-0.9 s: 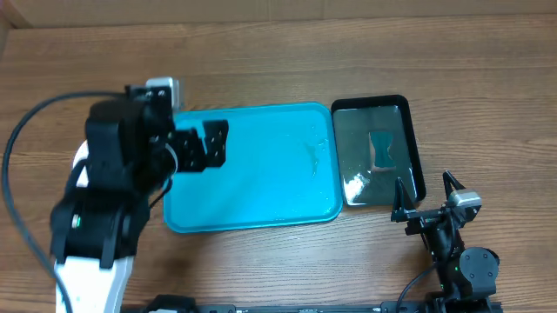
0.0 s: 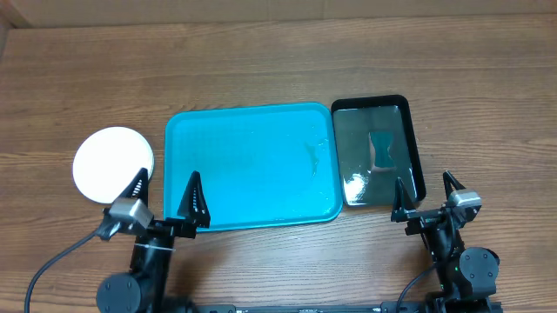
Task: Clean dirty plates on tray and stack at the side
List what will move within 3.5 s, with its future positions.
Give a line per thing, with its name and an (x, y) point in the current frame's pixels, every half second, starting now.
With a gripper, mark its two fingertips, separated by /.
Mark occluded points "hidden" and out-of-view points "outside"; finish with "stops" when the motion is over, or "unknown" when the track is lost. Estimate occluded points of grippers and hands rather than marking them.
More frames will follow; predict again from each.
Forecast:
robot's left gripper: (148, 167)/(196, 170) (156, 170)/(201, 174) (156, 187)/(198, 181) stops

